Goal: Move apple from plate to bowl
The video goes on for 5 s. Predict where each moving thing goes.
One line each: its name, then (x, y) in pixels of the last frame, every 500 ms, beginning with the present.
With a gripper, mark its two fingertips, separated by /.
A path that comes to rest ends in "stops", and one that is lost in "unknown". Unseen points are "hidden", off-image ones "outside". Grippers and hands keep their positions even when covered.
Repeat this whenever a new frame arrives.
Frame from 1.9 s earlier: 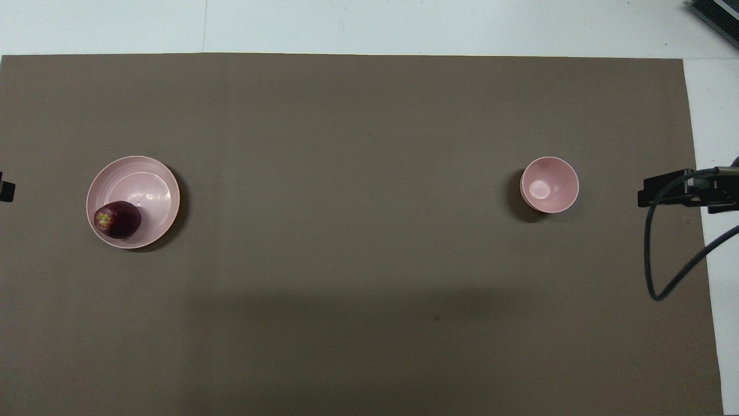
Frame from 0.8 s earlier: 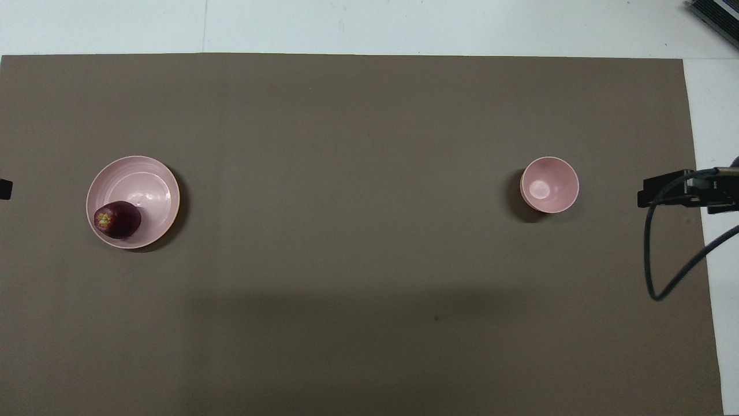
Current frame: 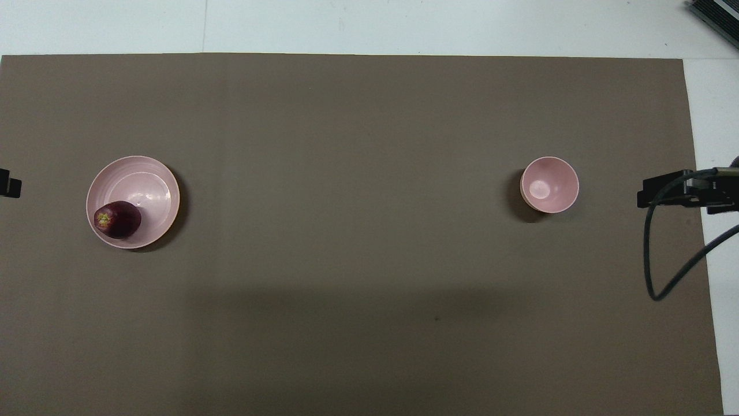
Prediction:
dark red apple: (118, 220) (118, 220) (118, 220) (118, 220) (118, 220) (118, 220) (116, 219) (112, 207) (141, 182) (218, 171) (266, 161)
robot's left gripper: (27, 189)/outside (53, 187)/outside (71, 189)/(17, 186) (96, 196)/(48, 194) (116, 207)/(72, 205) (126, 215)/(83, 214) (129, 214)/(91, 212) (122, 201)/(92, 200) (158, 173)/(129, 175) (227, 161)/(206, 169) (270, 148)/(251, 158)
robot's right gripper: (709, 206)/(643, 200) (708, 206)/(642, 200) (710, 206)/(645, 200) (710, 207)/(644, 201) (699, 209)/(634, 204) (625, 214)/(568, 209) (576, 216)/(522, 210) (515, 218)/(466, 204) (454, 225)/(414, 197) (397, 223)/(372, 184) (366, 232)/(354, 180)

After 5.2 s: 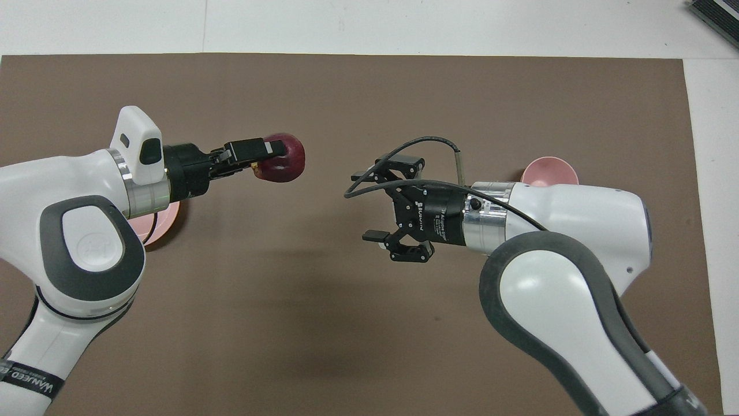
dark red apple: (278, 158) (326, 174) (334, 179) (337, 180) (341, 184) (341, 185) (341, 185) (341, 185) (348, 187) (384, 189) (441, 193)
robot's left gripper: (279, 146)/(260, 156) (329, 165)/(308, 169) (339, 171)/(317, 174) (341, 173)/(319, 175) (344, 175)/(321, 177) (344, 175)/(322, 178) (343, 176)/(321, 178) (344, 175)/(320, 178) (341, 174)/(311, 177) (304, 164)/(271, 165) (240, 192)/(199, 181)
robot's right gripper: (366, 233)/(355, 179) (371, 214)/(364, 159) (375, 210)/(369, 153) (360, 216)/(353, 159) (352, 215)/(344, 158) (352, 212)/(344, 156) (348, 206)/(340, 160) (347, 206)/(340, 161) (353, 207)/(344, 163) (396, 206)/(379, 170) (454, 200)/(427, 177)

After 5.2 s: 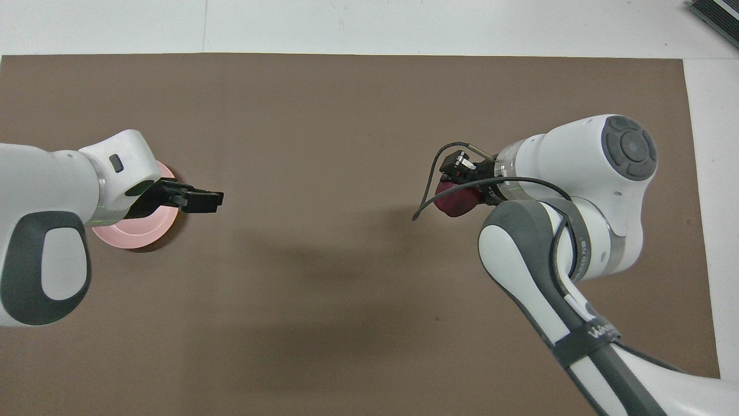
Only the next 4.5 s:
dark red apple: (458, 194) (542, 189) (564, 191) (555, 190) stops
robot's left gripper: (217, 198)/(174, 185) (147, 193)/(98, 187) (120, 187)/(68, 184) (103, 180)/(47, 174) (59, 179)/outside (32, 205)/outside (28, 208)/outside (21, 209)/outside stops
robot's right gripper: (478, 197)/(448, 178) (565, 184)/(530, 177) (580, 183)/(546, 178) (574, 186)/(541, 181) (570, 188)/(536, 183) (579, 176)/(537, 171) (623, 181)/(572, 176) (686, 201)/(622, 196) (704, 204)/(637, 202) (715, 203)/(650, 201)

